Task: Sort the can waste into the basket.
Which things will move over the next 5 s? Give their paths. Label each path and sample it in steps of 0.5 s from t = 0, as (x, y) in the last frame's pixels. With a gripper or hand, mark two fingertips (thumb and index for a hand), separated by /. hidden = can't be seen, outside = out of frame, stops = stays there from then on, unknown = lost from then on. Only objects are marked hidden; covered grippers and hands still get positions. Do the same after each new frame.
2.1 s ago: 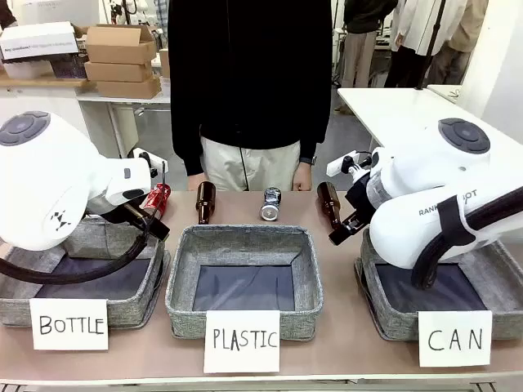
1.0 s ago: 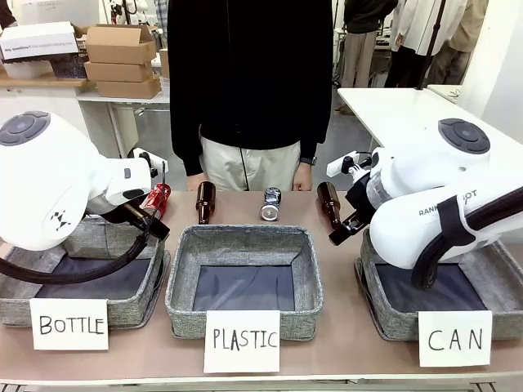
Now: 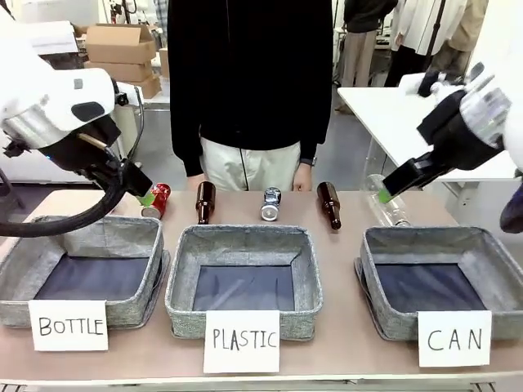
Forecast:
brown glass bottle: (329, 203) (329, 203) (329, 203) (328, 202) (324, 199) (292, 127) (259, 56) (254, 49) (214, 47) (175, 45) (80, 263)
hand on the left: (204, 189)/(199, 197) (204, 189)/(198, 197) (203, 189)/(197, 197) (202, 189)/(197, 197) (202, 189)/(196, 197) (202, 189)/(196, 197) (202, 189)/(196, 198) (207, 172)/(199, 181) (200, 107)/(183, 114) (194, 43)/(166, 47) (93, 268)/(61, 257)
hand on the right: (295, 189)/(301, 192) (296, 186)/(300, 191) (306, 176)/(312, 188) (319, 178)/(333, 191) (313, 195)/(333, 203) (288, 119)/(295, 137) (264, 42)/(257, 71) (267, 47)/(260, 75) (272, 106)/(270, 126) (276, 166)/(280, 176) (297, 188)/(302, 190)
robot's left gripper: (148, 201)/(113, 187) (83, 146)/(84, 165) (49, 117)/(70, 161) (28, 105)/(56, 152) (33, 108)/(58, 154) (114, 125)/(102, 158) (96, 119)/(87, 153) outside outside outside outside
robot's right gripper: (414, 185)/(380, 197) (414, 194)/(405, 169) (451, 167)/(456, 117) (455, 172)/(467, 118) stops

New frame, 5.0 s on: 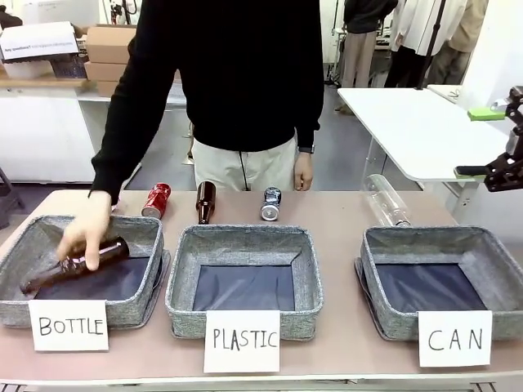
red soda can: (156, 201) (156, 201) (156, 201) (156, 201) (156, 201) (156, 201) (156, 201) (157, 202) (158, 201) (158, 199) (156, 189)
brown glass bottle: (80, 263) (94, 275) (94, 275) (94, 275) (95, 276) (100, 277) (103, 279) (105, 280) stops
large clear plastic bottle: (387, 203) (387, 203) (387, 203) (387, 203) (387, 203) (379, 196) (341, 162) (303, 129) (270, 77) (244, 98) (235, 241)
hand on the left: (93, 268)/(61, 257) (98, 247)/(65, 256) (204, 180)/(195, 188) (190, 189)/(183, 196) (188, 191)/(181, 197) (197, 190)/(190, 197) (199, 190)/(192, 197) (201, 190)/(195, 197) (202, 190)/(196, 197) (201, 188)/(196, 196) (201, 185)/(195, 192)
hand on the right: (297, 188)/(302, 190) (293, 188)/(299, 191) (286, 189)/(292, 192) (280, 187)/(286, 190) (279, 187)/(285, 190) (284, 182)/(291, 187) (280, 154)/(289, 169) (276, 126)/(287, 150) (262, 82)/(282, 91) (247, 104)/(273, 104) (247, 229)/(259, 259)
robot's left gripper: outside outside outside (79, 135)/(51, 156) (148, 164)/(121, 182) (151, 164)/(123, 181) (166, 181)/(137, 190) (174, 201)/(145, 207) (165, 202)/(160, 203) (166, 203)/(157, 204) (163, 197)/(158, 198)

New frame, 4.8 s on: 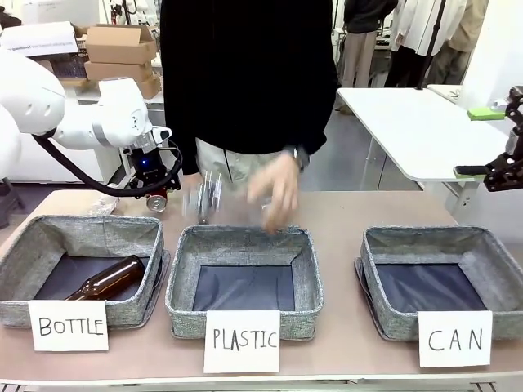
red soda can: (157, 196) (143, 184) (85, 193) (68, 205) (180, 194) (325, 198) (395, 220) (414, 219) (417, 221) (417, 264) (417, 291)
brown glass bottle: (205, 203) (205, 203) (205, 203) (205, 203) (205, 203) (205, 203) (205, 203) (206, 203) (227, 142) (244, 66) (246, 42)
large clear plastic bottle: (226, 200) (243, 282) stops
hand on the left: (202, 185)/(196, 194) (200, 185)/(193, 191) (197, 188)/(190, 195) (190, 189)/(183, 196) (186, 190)/(180, 196) (188, 189)/(182, 196) (194, 182)/(188, 185) (211, 196)/(193, 200) (229, 138)/(222, 151) (239, 61)/(246, 76) (240, 40)/(250, 53)
hand on the right: (250, 200)/(269, 229) (249, 248)/(254, 275) (271, 196)/(276, 210) (278, 182)/(285, 188) (278, 187)/(284, 190) (278, 187)/(285, 190) (287, 188)/(293, 191) outside outside outside outside
robot's left gripper: (164, 202)/(159, 203) (164, 186)/(159, 187) (136, 179)/(130, 181) (99, 208)/(93, 209) (201, 204)/(197, 203) (354, 198)/(351, 195) (440, 246)/(436, 243) (440, 232)/(437, 228) (449, 233)/(431, 212) (448, 239)/(427, 214) (447, 237)/(425, 212)
robot's right gripper: (456, 171)/(468, 118) (456, 171)/(468, 118) (456, 171)/(468, 118) (456, 171)/(468, 118) outside outside outside outside stops

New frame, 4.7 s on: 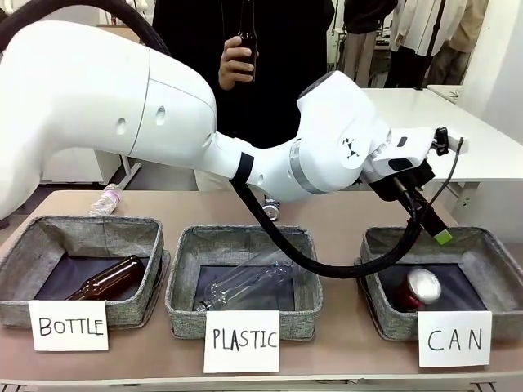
brown glass bottle: (247, 42) (245, 43) (244, 44) (243, 45) (222, 58) (201, 72) (150, 156) (99, 241) (78, 274) stops
hand on the left: (240, 39)/(251, 52) (239, 40)/(250, 53) (238, 41)/(248, 54) (237, 42)/(247, 55) (229, 61)/(219, 66) (221, 81)/(191, 77) (182, 110)/(155, 109) (143, 140)/(119, 142) (141, 161)/(121, 165) (163, 176)/(149, 181) (185, 190)/(177, 197)
hand on the right: outside outside outside (289, 189)/(295, 193) (289, 189)/(295, 192) (288, 189)/(294, 192) (288, 188)/(294, 191) (287, 187)/(293, 191) (284, 187)/(290, 190) (280, 187)/(287, 190) (276, 186)/(283, 189)
robot's left gripper: (448, 239)/(427, 215) (441, 231)/(419, 208) (342, 156)/(316, 158) (174, 136)/(161, 160) (47, 119)/(61, 161) (51, 125)/(64, 165) stops
robot's right gripper: outside outside outside outside (402, 169)/(403, 116) (379, 180)/(374, 129) (382, 178)/(378, 126) (380, 179)/(375, 128) (324, 180)/(295, 151) (322, 203)/(288, 184) (312, 193)/(280, 179)

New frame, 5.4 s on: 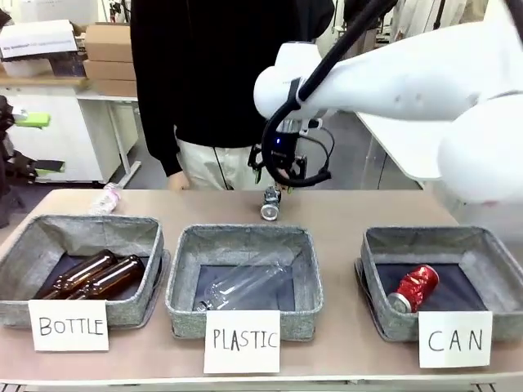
blue soda can: (270, 204) (270, 204) (270, 203) (269, 202) (269, 201) (274, 190) (318, 168) (391, 187) (418, 246) (416, 259) (404, 264)
small water bottle with blue cap: (105, 203) (105, 203) (139, 154) (181, 94) (223, 34) (225, 34) (225, 37) (215, 81) (201, 198) (203, 279) (205, 277)
hand on the left: (189, 186)/(181, 192) (132, 177)/(113, 182) (148, 131)/(137, 139) (181, 76)/(183, 88) (215, 21)/(230, 36) (217, 22)/(231, 36) (217, 26)/(231, 40) (218, 70)/(218, 86) (219, 187)/(197, 203) (216, 255)/(192, 270) (205, 218)/(191, 229)
hand on the right: (277, 187)/(284, 190) (285, 188)/(291, 192) (288, 189)/(293, 192) (288, 189)/(294, 193) (289, 190)/(295, 194) (289, 190)/(295, 193) (290, 189)/(295, 193) (291, 189)/(297, 193) (295, 189)/(300, 192) (294, 189)/(300, 191) (289, 189)/(295, 191)
robot's right gripper: (290, 189)/(260, 180) (281, 211)/(253, 204) (275, 213)/(260, 209) (275, 213)/(263, 210) (273, 214)/(269, 214) (272, 210)/(272, 210) (312, 176)/(312, 176) (397, 205)/(397, 205) (415, 284)/(415, 284) (424, 268)/(402, 273) (429, 266)/(399, 274)

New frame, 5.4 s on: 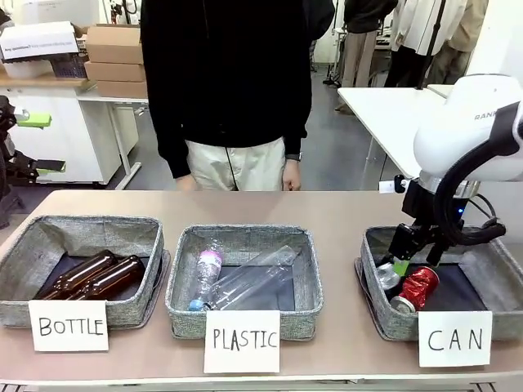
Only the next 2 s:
red soda can: (415, 291) (429, 293) stops
blue soda can: (395, 269) (404, 278) stops
robot's right gripper: (431, 266)/(400, 273) (412, 248)/(381, 242) (411, 195)/(409, 155) (407, 199)/(404, 161) (411, 199)/(408, 161)

